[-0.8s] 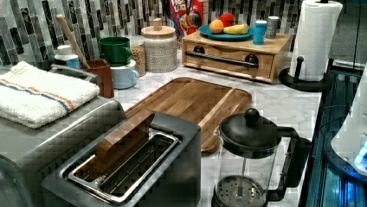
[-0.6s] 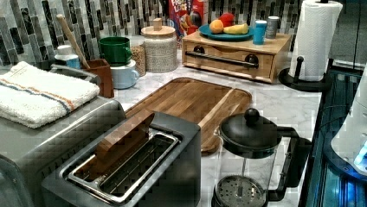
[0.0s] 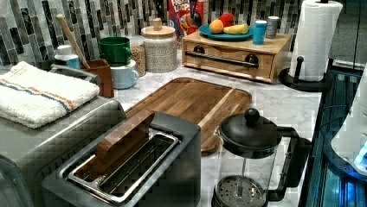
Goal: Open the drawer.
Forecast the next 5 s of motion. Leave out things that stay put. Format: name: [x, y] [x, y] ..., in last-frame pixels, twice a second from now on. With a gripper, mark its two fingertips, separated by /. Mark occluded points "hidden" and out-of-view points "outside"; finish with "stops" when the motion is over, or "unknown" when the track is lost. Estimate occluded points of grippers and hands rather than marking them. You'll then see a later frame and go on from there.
wooden drawer with black handle: [233, 55] [233, 55] [233, 55] [233, 55] [233, 55] [233, 55] [233, 55] [233, 55] [232, 56] [229, 58] [224, 62]
black robot gripper: [160, 18]/[192, 13] [168, 34]/[193, 26] [189, 47]/[202, 38] [198, 51]/[210, 41] [198, 50]/[209, 39] [202, 59]/[213, 47] [206, 67]/[216, 56] [206, 72]/[218, 61] [205, 74]/[217, 64] [201, 76]/[213, 67] [194, 82]/[207, 71]

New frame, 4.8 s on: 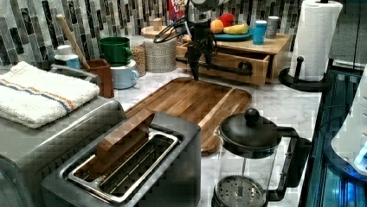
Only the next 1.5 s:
wooden drawer with black handle: [226, 61] [222, 64] [218, 67] [214, 70]
black robot gripper: [196, 81]/[209, 70] [191, 85]/[204, 74] [185, 88]/[200, 78] [179, 92]/[195, 82]

